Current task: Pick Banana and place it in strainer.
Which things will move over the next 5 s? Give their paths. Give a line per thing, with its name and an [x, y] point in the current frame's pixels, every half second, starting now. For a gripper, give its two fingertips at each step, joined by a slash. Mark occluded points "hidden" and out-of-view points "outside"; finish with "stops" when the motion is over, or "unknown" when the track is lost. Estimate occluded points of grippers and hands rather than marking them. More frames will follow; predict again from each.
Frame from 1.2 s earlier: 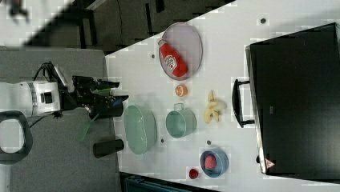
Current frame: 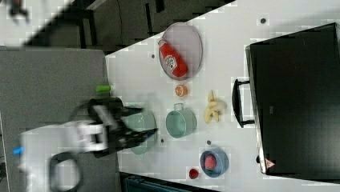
yellow peeled banana: [214, 108] [214, 108] [214, 108] [212, 106] [207, 104] [200, 101] [146, 101] [118, 109] [120, 127] [124, 141] [132, 140]
black robot gripper: [143, 110]/[158, 130] [174, 107]/[187, 125] [198, 107]/[213, 124] [204, 108]/[219, 123] [199, 106]/[210, 117] [192, 105]/[200, 111] [140, 107]/[147, 115] [112, 114]/[118, 123] [115, 130]/[120, 139] [116, 140]/[121, 150] [109, 130]/[119, 144]

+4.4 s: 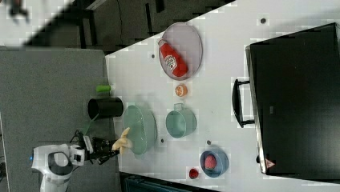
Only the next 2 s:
yellow peeled banana: [123, 142] [130, 140] [138, 139] [142, 138] [142, 138]
black robot gripper: [118, 142]/[121, 151] [110, 132]/[119, 145] [103, 121]/[117, 140] [102, 112]/[122, 136] [111, 104]/[134, 132]

